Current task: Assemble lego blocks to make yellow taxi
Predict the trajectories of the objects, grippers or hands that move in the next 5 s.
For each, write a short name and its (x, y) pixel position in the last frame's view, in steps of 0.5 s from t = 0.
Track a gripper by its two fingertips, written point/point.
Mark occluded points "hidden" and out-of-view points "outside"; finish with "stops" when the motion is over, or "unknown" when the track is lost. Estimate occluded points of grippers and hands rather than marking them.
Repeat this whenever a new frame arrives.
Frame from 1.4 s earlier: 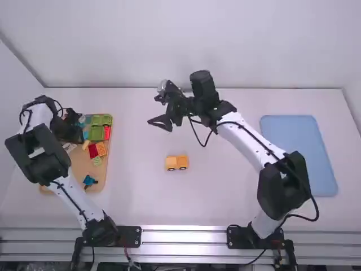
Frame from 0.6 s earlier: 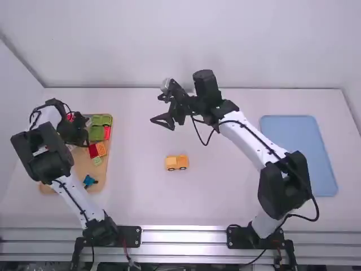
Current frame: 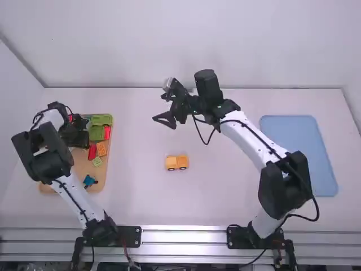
robot's left gripper: (81, 146)/(89, 147) (84, 147)/(87, 147) (78, 133)/(82, 133) (138, 125)/(142, 128) (154, 126)/(157, 129) (159, 126)/(161, 130) (160, 124)/(163, 128) (163, 124)/(166, 127) (160, 118)/(175, 134) (153, 123)/(162, 140) (169, 136)/(173, 153)
robot's right gripper: (154, 118)/(161, 97) (154, 118)/(161, 97) (155, 117)/(163, 96) (165, 117)/(172, 107) (166, 128)/(170, 119) (161, 128)/(166, 121) (161, 127)/(165, 122) (161, 126)/(165, 122) (161, 126)/(164, 123) (174, 132)/(175, 127) (167, 139)/(166, 133)

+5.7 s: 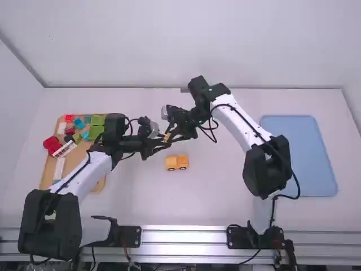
small yellow lego block: (167, 137) (166, 134) (182, 133) (200, 148) hidden hidden (201, 159) (201, 159) (201, 159) (201, 160) hidden
robot's left gripper: (168, 140)/(169, 143) (165, 135)/(168, 139) (176, 133)/(179, 137) (200, 149)/(201, 154) (199, 156)/(200, 162) (200, 148)/(204, 168) (186, 119)/(197, 140) (129, 123)/(152, 133) (127, 129)/(150, 137) stops
robot's right gripper: (168, 139)/(167, 134) (176, 119)/(182, 99) (194, 144)/(208, 122) (216, 160)/(236, 137) (223, 161)/(245, 141) (223, 159)/(246, 139) (224, 149)/(246, 131) (206, 148)/(214, 125) (205, 164)/(203, 144) (202, 166)/(201, 146) (198, 168)/(196, 148)

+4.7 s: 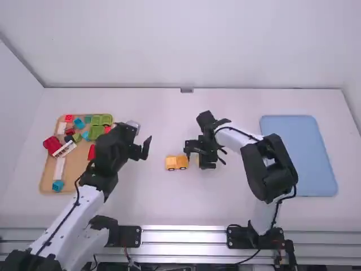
robot's right gripper: (202, 167)/(201, 147) (199, 171)/(196, 151) (201, 165)/(200, 154) (200, 163)/(200, 156) (202, 164)/(202, 156) (202, 163)/(203, 157) (201, 163)/(204, 158) (200, 162)/(204, 158) (199, 161)/(205, 160) (200, 159)/(204, 162) (201, 156)/(203, 165)

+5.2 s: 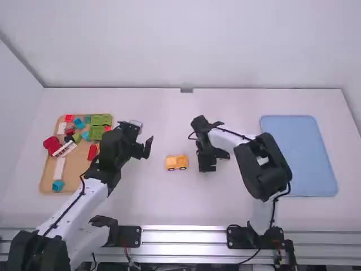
small yellow lego block: hidden hidden (203, 160) (203, 160) (203, 160) (203, 160) (203, 160) (203, 160) (202, 159) (197, 160) (189, 159)
robot's left gripper: (130, 129)/(152, 137) (130, 129)/(152, 138) (131, 135)/(152, 144) (157, 143)/(168, 164) (172, 147)/(176, 170) (174, 149)/(178, 170) (174, 149)/(178, 170) (174, 150)/(178, 170) (172, 155)/(175, 175) (174, 148)/(177, 170) (174, 155)/(176, 176)
robot's right gripper: (201, 152)/(204, 171) (203, 134)/(215, 152) (209, 120)/(229, 117) (207, 151)/(204, 131) (206, 158)/(200, 136) (198, 168)/(198, 147) (201, 167)/(201, 147) (201, 162)/(201, 153) (201, 162)/(201, 157) (196, 162)/(195, 157) (188, 161)/(186, 155)

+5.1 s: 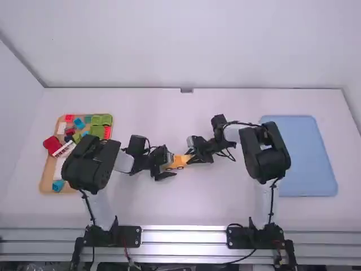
small yellow lego block: (188, 159) (181, 160) (179, 159) (179, 159) (180, 160) (180, 160) (180, 160) (180, 160) (180, 160) (183, 159) (187, 160)
yellow lego car: (174, 162) (175, 163) (175, 163) (174, 161) (175, 162) (175, 163) (175, 163) (175, 163) (175, 163) (178, 161) (182, 162)
robot's left gripper: (174, 156)/(176, 174) (174, 159)/(175, 170) (174, 158)/(175, 170) (173, 156)/(175, 168) (174, 158)/(175, 170) (174, 158)/(175, 170) (174, 158)/(175, 170) (174, 158)/(176, 170) (174, 158)/(176, 170) (177, 158)/(178, 170) (184, 150)/(185, 171)
robot's right gripper: (187, 161)/(185, 156) (180, 163)/(178, 158) (179, 162)/(178, 157) (178, 161)/(177, 155) (184, 167)/(182, 148) (186, 155)/(186, 155) (184, 157)/(184, 157) (180, 156)/(180, 156) (177, 161)/(177, 161) (195, 155)/(197, 134) (195, 154)/(197, 131)

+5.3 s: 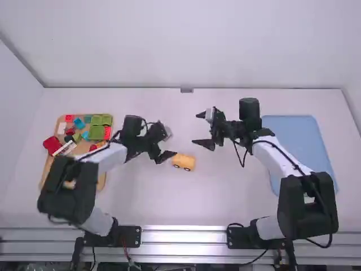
robot's left gripper: (167, 135)/(176, 153) (123, 123)/(147, 133) (78, 147)/(105, 135) (59, 157)/(82, 137) (35, 158)/(51, 133) (71, 132)/(91, 120) (94, 140)/(106, 137) (98, 147)/(109, 144) (95, 151)/(104, 148) (98, 152)/(107, 149) (98, 151)/(106, 148)
robot's right gripper: (192, 140)/(196, 116) (175, 136)/(179, 112) (163, 132)/(167, 107) (150, 130)/(152, 105) (149, 127)/(151, 101) (144, 131)/(146, 106) (149, 133)/(152, 111) (153, 130)/(157, 108) stops

